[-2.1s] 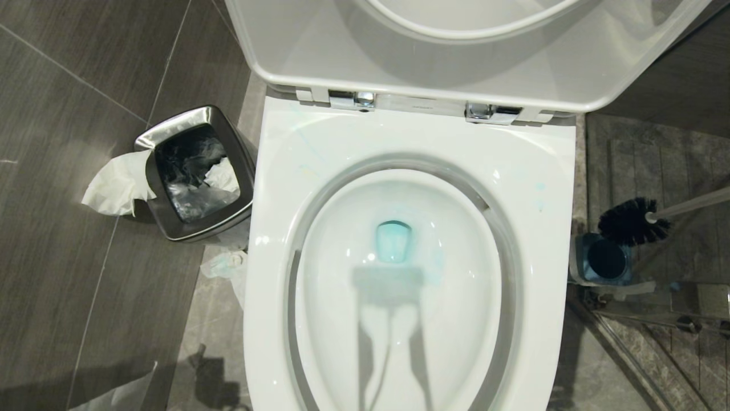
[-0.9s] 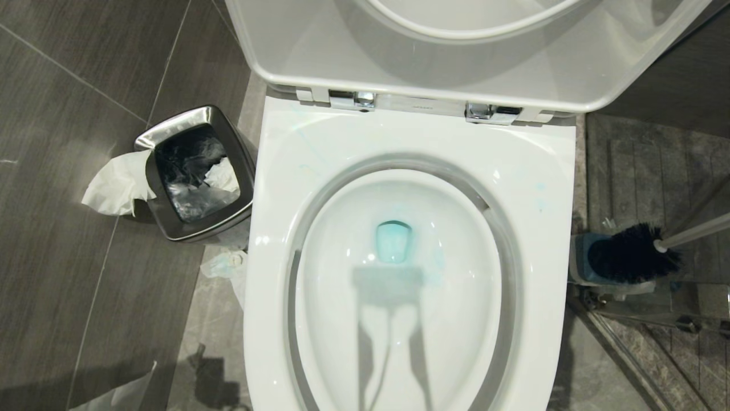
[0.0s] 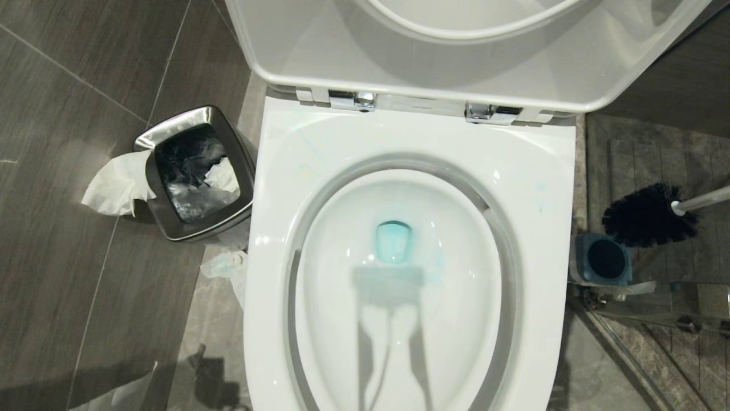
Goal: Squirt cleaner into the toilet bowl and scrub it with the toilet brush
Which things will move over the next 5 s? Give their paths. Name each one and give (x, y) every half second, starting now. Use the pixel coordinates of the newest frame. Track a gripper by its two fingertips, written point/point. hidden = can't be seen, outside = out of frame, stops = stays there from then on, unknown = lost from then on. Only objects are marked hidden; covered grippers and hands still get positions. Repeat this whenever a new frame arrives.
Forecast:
toilet brush with white handle and black bristles: (666, 212) (661, 210) (660, 202) (659, 196) (659, 192) (658, 191) (658, 192) (659, 194) (660, 198) (662, 210) (668, 235)

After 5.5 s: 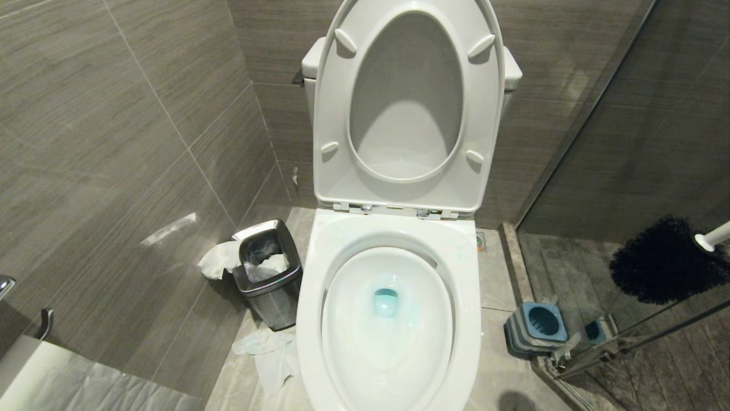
toilet brush with white handle and black bristles: (673, 258) (656, 304) (621, 246) (560, 209) (496, 175) (453, 172) (428, 185) (409, 198) (393, 212) (375, 230) (375, 273)
robot's right gripper: outside outside (701, 117)/(703, 123) (550, 145)/(557, 146) (485, 142)/(495, 140) (446, 150)/(456, 149) (427, 166)/(436, 164) (408, 181)/(417, 179) (391, 195)/(400, 193) (368, 213)/(376, 210) (361, 251)/(370, 248)

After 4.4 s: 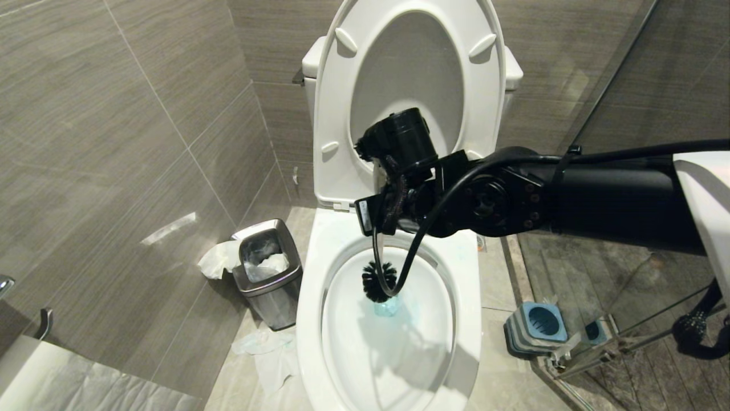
toilet brush with white handle and black bristles: (380, 223) (370, 264) (402, 281) (421, 248) (383, 234) (360, 261) (369, 290) (407, 301) (428, 284) (422, 242) (396, 228)
robot's right gripper: (376, 208)/(384, 206) (356, 244)/(365, 240) (405, 265)/(415, 261) (422, 223)/(431, 220) (368, 213)/(377, 212) (345, 241)/(355, 238) (357, 278)/(366, 274) (401, 282)/(411, 279) (436, 258)/(446, 256) (423, 224)/(432, 224) (385, 213)/(394, 213)

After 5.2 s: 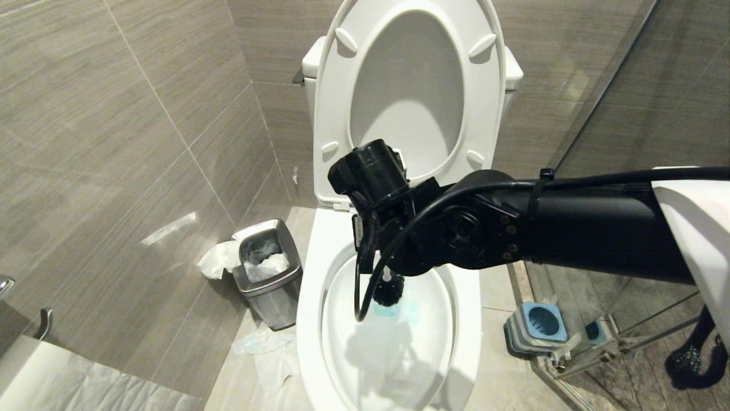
toilet brush with white handle and black bristles: (389, 231) (386, 244) (384, 259) (384, 250) (394, 228) (401, 214) (391, 239) (391, 247) (402, 249) (444, 244) (474, 237)
robot's right gripper: (385, 222)/(393, 221) (384, 233)/(392, 232) (381, 247)/(388, 247) (380, 242)/(387, 241) (404, 198)/(413, 198) (403, 201)/(412, 201) (389, 227)/(397, 227) (386, 246)/(393, 246) (395, 233)/(403, 233) (448, 228)/(458, 228) (474, 225)/(485, 225)

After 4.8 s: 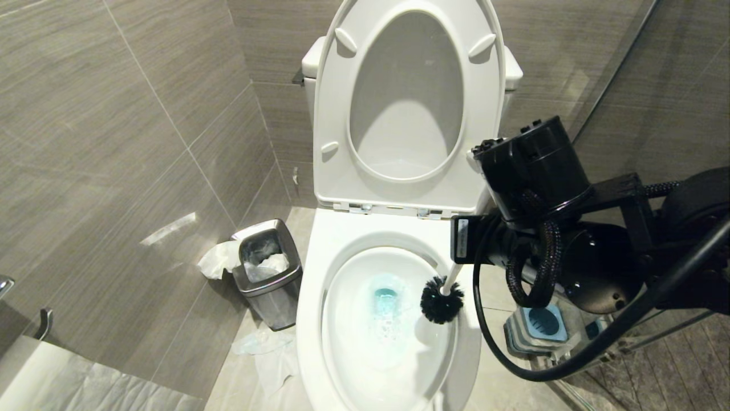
toilet brush with white handle and black bristles: (476, 242) (471, 231) (453, 226) (425, 217) (401, 218) (370, 241) (365, 287) (413, 292) (434, 262) (396, 271) (357, 279)
robot's right gripper: (470, 227)/(480, 227) (473, 213)/(483, 214) (449, 206)/(459, 206) (423, 200)/(431, 200) (402, 203)/(409, 203) (367, 217)/(375, 217) (350, 269)/(359, 267) (427, 270)/(436, 268) (430, 211)/(439, 211) (382, 206)/(390, 206) (351, 249)/(360, 249)

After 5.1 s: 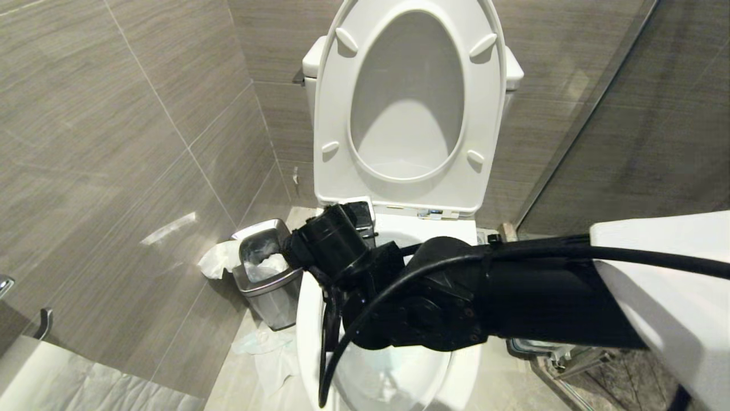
toilet brush with white handle and black bristles: (347, 281) (414, 283) (417, 263) (401, 241) (388, 260) (391, 248) (400, 235) (420, 222) (421, 218) (398, 225) (374, 232)
robot's right gripper: (357, 262)/(366, 261) (418, 267)/(427, 266) (420, 224)/(429, 224) (402, 222)/(411, 222) (388, 244)/(395, 245) (387, 248)/(394, 248) (406, 216)/(415, 217) (421, 207)/(431, 208) (420, 207)/(430, 207) (399, 223)/(408, 222) (369, 217)/(378, 216)

